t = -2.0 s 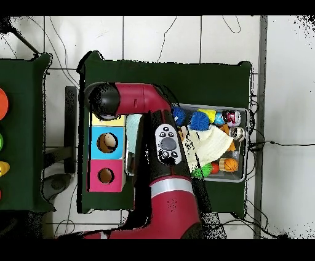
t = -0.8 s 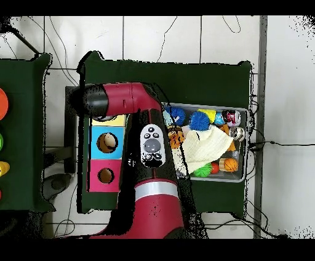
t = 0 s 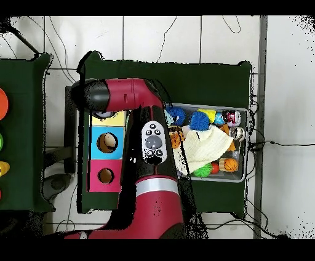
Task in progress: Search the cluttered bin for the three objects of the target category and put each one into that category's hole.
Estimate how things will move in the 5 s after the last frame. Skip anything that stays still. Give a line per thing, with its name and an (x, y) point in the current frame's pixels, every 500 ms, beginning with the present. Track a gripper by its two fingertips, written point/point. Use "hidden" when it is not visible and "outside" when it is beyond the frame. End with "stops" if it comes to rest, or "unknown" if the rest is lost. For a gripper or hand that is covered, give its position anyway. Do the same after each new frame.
gripper: (114, 100)/(114, 100) (114, 100)/(114, 100) (113, 101)/(113, 101) (113, 101)/(113, 101) (113, 102)/(113, 102) (112, 105)/(112, 105) (110, 112)/(110, 112) (111, 111)/(111, 111) (112, 109)/(112, 109) stops

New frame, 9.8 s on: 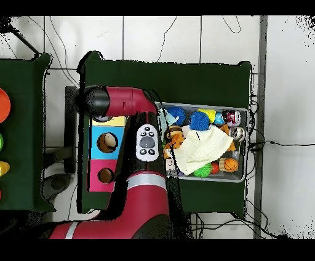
round orange object: (2, 105) (2, 105) (1, 105) hidden hidden (1, 93) stops
gripper: (112, 105)/(112, 105) (112, 104)/(112, 104) (110, 97)/(110, 97) (110, 84)/(110, 84) (109, 82)/(109, 82) (113, 90)/(113, 90) (113, 94)/(113, 94) (110, 98)/(110, 98) (111, 95)/(111, 95) (114, 94)/(114, 94) (114, 94)/(114, 94)

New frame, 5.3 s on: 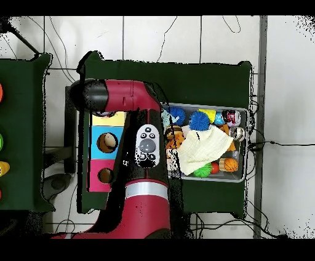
gripper: (114, 96)/(114, 96) (115, 99)/(115, 99) (115, 101)/(115, 101) (115, 104)/(115, 104) (114, 105)/(114, 105) (111, 107)/(111, 107) (107, 109)/(107, 109) (107, 109)/(107, 109) (108, 108)/(108, 108) (109, 109)/(109, 109) (111, 109)/(111, 109)

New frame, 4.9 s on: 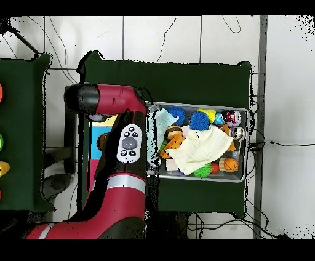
gripper: (111, 109)/(111, 109) (111, 109)/(111, 109) (111, 107)/(111, 107) (108, 104)/(108, 104) (106, 103)/(106, 103) (107, 105)/(107, 105) (109, 108)/(109, 108) (110, 110)/(110, 110) (112, 113)/(112, 113) stops

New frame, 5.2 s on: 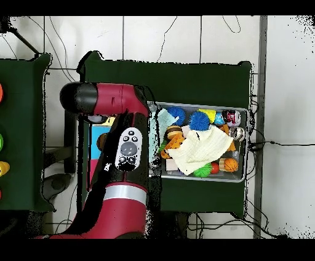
gripper: (112, 111)/(112, 111) (111, 108)/(111, 108) (111, 108)/(111, 108) (113, 105)/(113, 105) (113, 104)/(113, 104) (113, 104)/(113, 104) (114, 105)/(114, 105) stops

